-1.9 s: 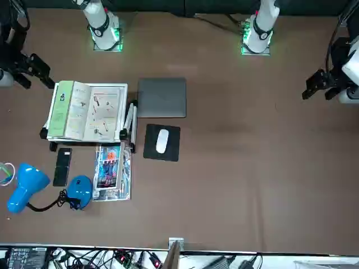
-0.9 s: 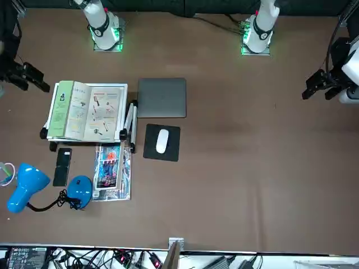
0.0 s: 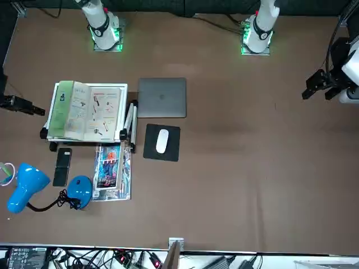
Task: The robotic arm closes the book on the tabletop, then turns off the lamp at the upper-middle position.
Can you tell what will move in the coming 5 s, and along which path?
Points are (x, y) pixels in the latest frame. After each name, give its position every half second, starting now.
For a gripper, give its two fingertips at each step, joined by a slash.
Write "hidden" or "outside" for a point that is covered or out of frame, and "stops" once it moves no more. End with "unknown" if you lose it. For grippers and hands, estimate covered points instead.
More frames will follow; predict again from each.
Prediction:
book with colorful green cover: (84, 111) (84, 111) (84, 111) (85, 111) (86, 112) (87, 112) (88, 111) (89, 110) (90, 109) (93, 109) (97, 109)
left gripper: (44, 113)/(33, 113) (43, 115)/(39, 117) (51, 118)/(49, 119) (53, 118)/(52, 120) (55, 118)/(54, 121) (57, 118)/(56, 121) (59, 117)/(58, 121) (62, 116)/(61, 120) (68, 115)/(67, 119) (76, 115)/(75, 118) (86, 116)/(85, 119)

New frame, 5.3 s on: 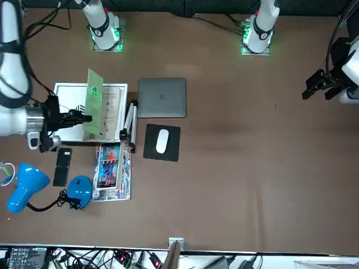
left gripper: (92, 117)/(91, 120) (98, 115)/(97, 118) (103, 114)/(103, 117) (107, 113)/(107, 116) (103, 123)/(102, 127) (101, 143)/(99, 146) (95, 151)/(93, 154) (92, 157)/(90, 160) (90, 161)/(89, 163) (89, 164)/(87, 167) (87, 169)/(85, 171)

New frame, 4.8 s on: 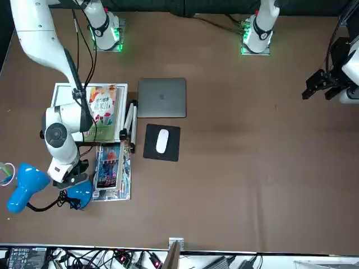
left gripper: (87, 166)/(86, 169) (86, 171)/(84, 173) (84, 177)/(81, 179) (81, 180)/(79, 181) (81, 180)/(79, 182) (93, 170)/(91, 172) (89, 162)/(84, 164) (83, 150)/(72, 152) (78, 138)/(61, 139) (74, 120)/(50, 121) (68, 109)/(45, 109)

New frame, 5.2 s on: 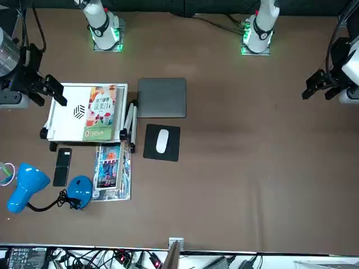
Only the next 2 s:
left gripper: (66, 105)/(43, 105) (63, 97)/(40, 96) (59, 90)/(36, 90) (54, 88)/(31, 87) (52, 88)/(29, 86)

